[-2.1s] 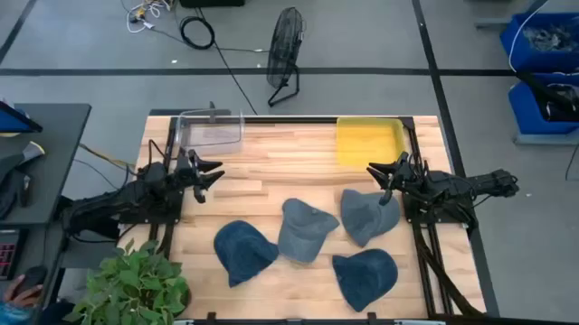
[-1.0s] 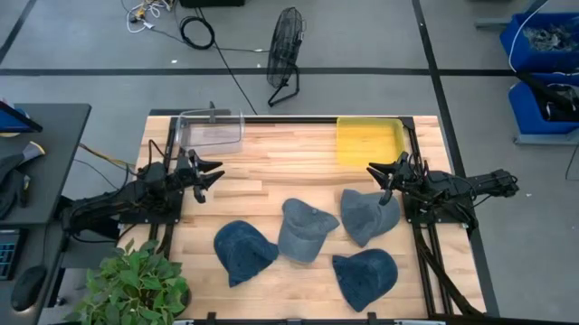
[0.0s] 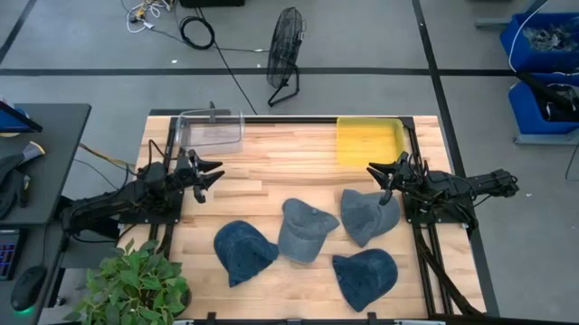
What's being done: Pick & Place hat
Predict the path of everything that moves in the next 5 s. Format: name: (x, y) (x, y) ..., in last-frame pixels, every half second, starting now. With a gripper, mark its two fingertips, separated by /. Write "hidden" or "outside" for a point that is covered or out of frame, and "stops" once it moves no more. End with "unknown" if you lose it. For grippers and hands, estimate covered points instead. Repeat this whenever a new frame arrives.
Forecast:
robot's left gripper: (223, 164)/(224, 172) (223, 164)/(224, 172) (223, 164)/(224, 172) (223, 164)/(224, 172) (223, 164)/(224, 172) (223, 164)/(224, 172) (223, 164)/(225, 172) (221, 160)/(224, 167) (217, 154)/(220, 162) (228, 154)/(231, 163) (228, 152)/(231, 160)

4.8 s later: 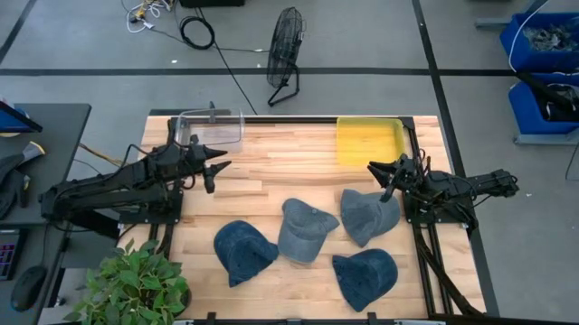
gray baseball cap: (368, 216) (368, 216) (368, 216) (368, 216) (369, 216) (349, 188) (384, 134) (378, 137) (373, 140) stops
robot's right gripper: (368, 166)/(370, 163) (370, 164)/(372, 155) (352, 187)/(359, 179) (361, 206)/(371, 199) (366, 202)/(368, 200) (348, 173)/(348, 173) (386, 123)/(386, 123) (378, 130)/(378, 130) (374, 136)/(375, 135) (366, 137)/(373, 133) (338, 160)/(343, 154)

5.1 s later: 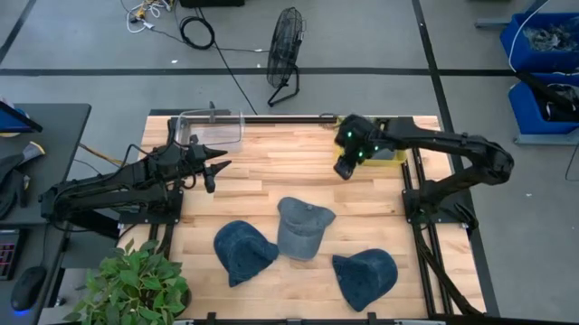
gray baseball cap: (303, 227) (303, 227) (303, 227) (305, 228) (316, 228) (336, 196) (362, 150) (374, 136) stops
robot's right gripper: (335, 168)/(339, 162) (324, 204)/(325, 195) (315, 223)/(314, 214) (316, 232)/(316, 223) (327, 231)/(327, 230) (350, 183)/(349, 182) (367, 142)/(367, 142) (383, 136)/(383, 136) (377, 137)/(375, 136) (369, 129)/(367, 127) (375, 124)/(373, 121)

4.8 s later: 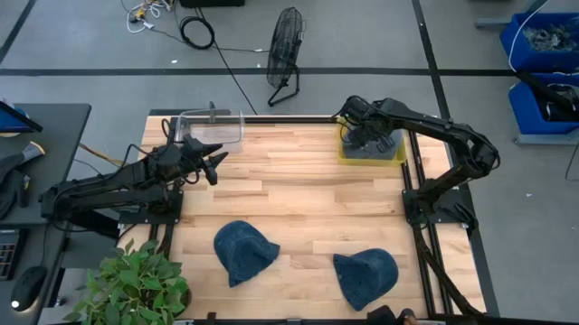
dark blue baseball cap: (244, 252) (244, 252) (244, 252) (244, 252) (244, 252) (244, 252) (244, 252) (244, 252) (244, 252) (245, 252) (247, 233)
robot's left gripper: (223, 145)/(228, 152) (223, 145)/(228, 152) (223, 145)/(228, 152) (223, 146)/(228, 153) (224, 146)/(229, 154) (237, 176)/(237, 183) (240, 216)/(239, 226) (248, 234)/(247, 244) (250, 237)/(248, 247) (251, 237)/(248, 247) (250, 224)/(250, 224)
robot's right gripper: (371, 129)/(369, 126) (368, 138)/(368, 135) (352, 119)/(352, 119) (361, 151)/(361, 151) (363, 151)/(363, 151) (340, 143)/(340, 143) (332, 163)/(332, 163) (327, 174)/(327, 174) stops

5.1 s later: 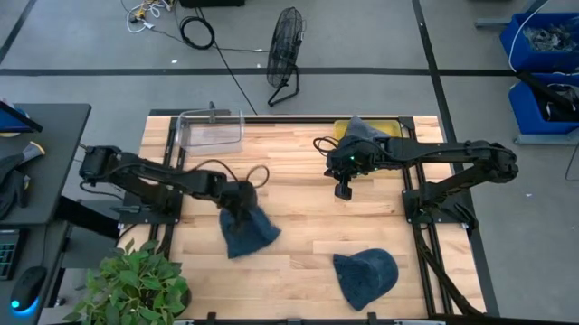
dark blue baseball cap: (247, 229) (243, 155) (216, 119) (215, 121) (216, 124) (212, 124) (211, 128) stops
potted green plant: (134, 289) (134, 289) (125, 278) (126, 278) (131, 285) (129, 284) (134, 290) stops
robot's left gripper: (252, 217)/(252, 218) (239, 143)/(239, 143) (213, 109)/(213, 109) (209, 111)/(209, 111) (209, 114)/(209, 115) (200, 108)/(200, 108) (211, 119)/(212, 119) (208, 118)/(213, 121) (215, 117)/(220, 121) (227, 119)/(232, 124) (226, 120)/(231, 125)
robot's right gripper: (325, 175)/(325, 174) (325, 175)/(325, 174) (325, 175)/(325, 174) (324, 174)/(324, 174) (324, 174)/(324, 174) (324, 174)/(324, 174) (324, 174)/(324, 174) (324, 174)/(324, 174) (324, 175)/(324, 173) (339, 205)/(342, 198) (362, 258)/(370, 254)

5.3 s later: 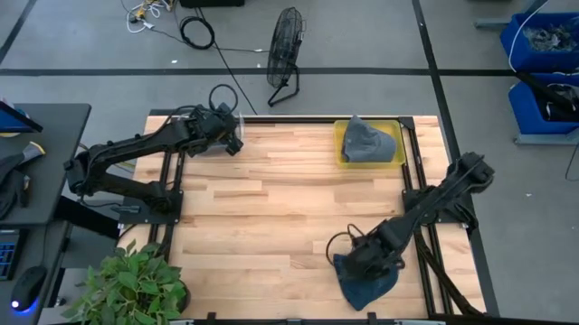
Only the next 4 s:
dark blue baseball cap: (365, 277) (367, 280) (367, 280) (368, 274) (349, 255) (305, 211) (292, 193) (288, 185) (285, 175)
robot's left gripper: (225, 122)/(230, 126) (225, 122)/(230, 126) (225, 122)/(230, 126) (225, 122)/(230, 126) (229, 124)/(233, 129) (253, 153)/(255, 160) (263, 158)/(265, 164) (268, 166)/(269, 171) (268, 167)/(269, 170)
robot's right gripper: (362, 282)/(372, 280) (372, 296)/(382, 294) (376, 289)/(386, 288) (375, 276)/(383, 275) (364, 263)/(365, 263) (316, 197)/(316, 196) (300, 179)/(300, 179) (296, 175)/(296, 175) (292, 167)/(292, 167)

